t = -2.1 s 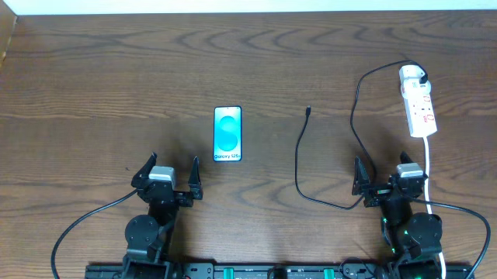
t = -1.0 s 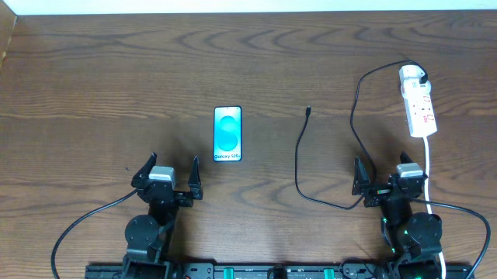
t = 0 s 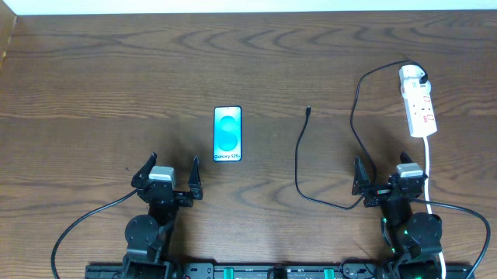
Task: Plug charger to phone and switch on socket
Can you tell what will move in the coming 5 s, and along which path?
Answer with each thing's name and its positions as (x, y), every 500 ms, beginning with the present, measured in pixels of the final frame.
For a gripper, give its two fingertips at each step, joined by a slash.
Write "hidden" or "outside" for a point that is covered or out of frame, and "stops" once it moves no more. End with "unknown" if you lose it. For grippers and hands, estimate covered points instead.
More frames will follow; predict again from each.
robot's left gripper: (157, 156)/(195, 159) (157, 156)/(195, 159) (157, 156)/(195, 159) (160, 159)/(197, 162) (160, 139)/(198, 143) (174, 114)/(211, 120) (183, 92)/(219, 97) (194, 95)/(227, 98) (205, 95)/(237, 97) (209, 113)/(241, 113) (213, 122)/(245, 123)

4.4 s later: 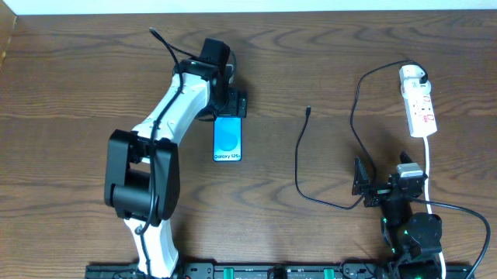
smartphone with blue screen: (228, 133) (228, 133) (228, 133) (228, 133) (228, 133) (227, 133) (226, 133) (223, 133) (217, 131) (216, 130) (214, 125)
robot's left gripper: (210, 112)/(242, 113) (211, 120)/(242, 120) (213, 131)/(244, 131) (213, 132)/(244, 132) (213, 135)/(244, 136) (213, 135)/(242, 136) (215, 135)/(240, 136) (213, 134)/(238, 135) (205, 132)/(229, 132) (204, 132)/(229, 132) (203, 124)/(228, 124)

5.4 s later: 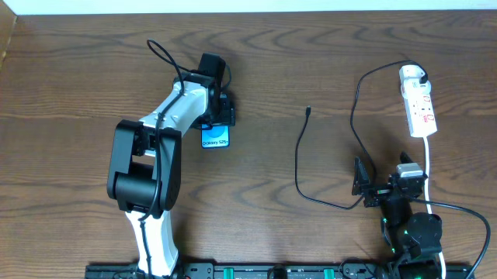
smartphone with blue screen: (214, 121) (214, 119) (214, 117) (215, 117) (215, 121) (221, 118) (231, 119) (240, 115) (249, 110) (252, 103) (255, 96)
robot's left gripper: (203, 122)/(228, 121) (201, 120)/(230, 119) (201, 116)/(231, 117) (204, 116)/(227, 117) (204, 121)/(227, 123) (208, 115)/(232, 115) (222, 120)/(245, 116) (234, 118)/(255, 108) (243, 116)/(260, 100) (256, 107)/(269, 87) (254, 100)/(262, 75)

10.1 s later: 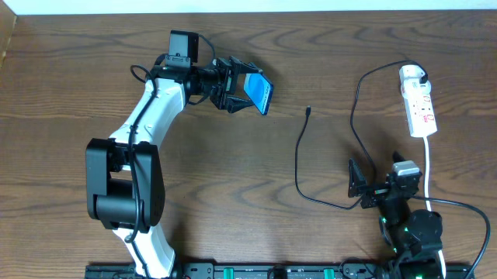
robot's left gripper: (254, 98)/(260, 72) (254, 98)/(260, 72) (254, 98)/(260, 71) (254, 96)/(260, 70) (255, 96)/(261, 70) (253, 96)/(259, 70) (245, 94)/(252, 69) (251, 97)/(260, 72) (253, 97)/(260, 72) stops
robot's right gripper: (351, 161)/(391, 154) (349, 151)/(390, 144) (353, 134)/(392, 127) (346, 119)/(381, 115) (345, 107)/(379, 102) (346, 100)/(379, 98) (334, 92)/(361, 93) (292, 93)/(313, 91) (266, 97)/(289, 94) (264, 94)/(286, 92) (262, 93)/(283, 91)

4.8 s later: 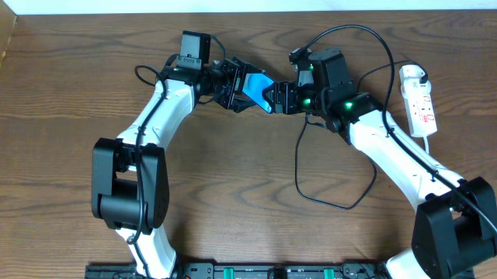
smartphone with blue screen: (256, 89) (258, 89) (258, 89) (258, 88) (259, 87) (285, 73) (281, 69) (274, 67) (267, 66) (264, 63) (264, 60)
robot's left gripper: (255, 98)/(262, 72) (257, 99)/(264, 73) (259, 99)/(266, 73) (260, 99)/(266, 73) (259, 98)/(265, 72) (258, 101)/(269, 69) (260, 81)/(270, 53) (259, 69)/(263, 46) (259, 62)/(262, 43) (258, 57)/(260, 41) (258, 52)/(259, 45)
robot's right gripper: (264, 93)/(285, 91) (260, 93)/(278, 91) (262, 91)/(277, 91) (262, 91)/(265, 91) (265, 89)/(265, 89) (286, 74)/(286, 74) (286, 69)/(286, 69) (271, 64)/(271, 64) (267, 66)/(267, 66) (262, 65)/(262, 65) (261, 63)/(261, 63)

